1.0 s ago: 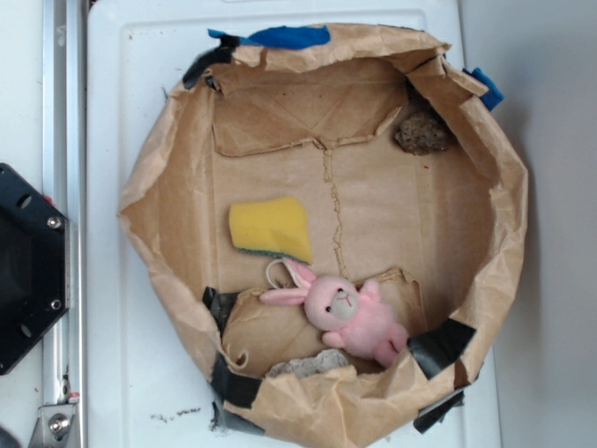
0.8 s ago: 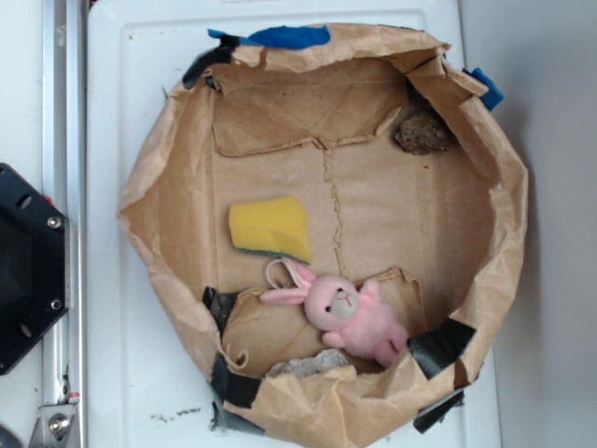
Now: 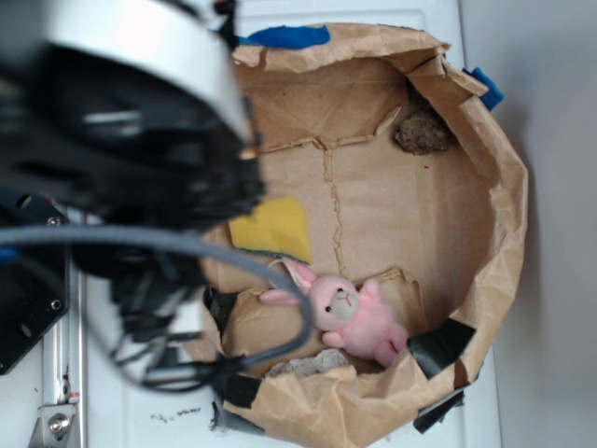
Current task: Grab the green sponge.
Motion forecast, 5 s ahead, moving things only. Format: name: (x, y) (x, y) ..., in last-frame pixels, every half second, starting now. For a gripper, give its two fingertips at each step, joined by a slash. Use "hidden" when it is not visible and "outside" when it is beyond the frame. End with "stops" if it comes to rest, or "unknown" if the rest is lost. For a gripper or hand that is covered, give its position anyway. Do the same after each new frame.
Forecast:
robot's right gripper: (166, 156)/(175, 285) (268, 167)/(276, 289) (268, 168)/(275, 290) (288, 179)/(294, 289) (298, 171)/(304, 265) (272, 183)/(272, 267) (243, 198)/(243, 284) (231, 203)/(235, 288) (226, 201)/(238, 285) (217, 197)/(231, 281) (250, 176)/(269, 257)

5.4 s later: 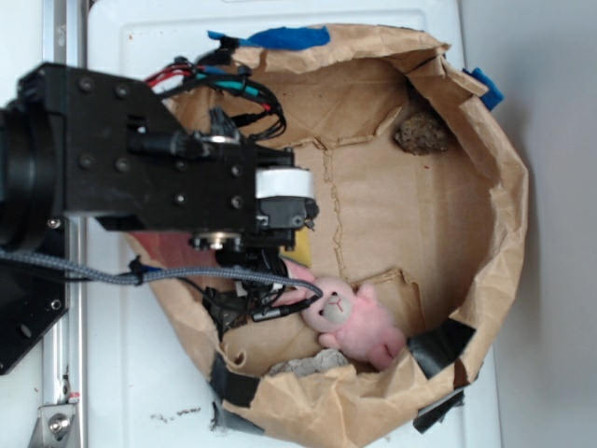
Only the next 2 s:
yellow and green sponge: (271, 231) (282, 225) (310, 211) (309, 197) (301, 183)
robot's right gripper: (250, 176)/(269, 257) (264, 171)/(282, 252) (305, 177)/(311, 234) (320, 179)/(323, 218) (308, 174)/(315, 210)

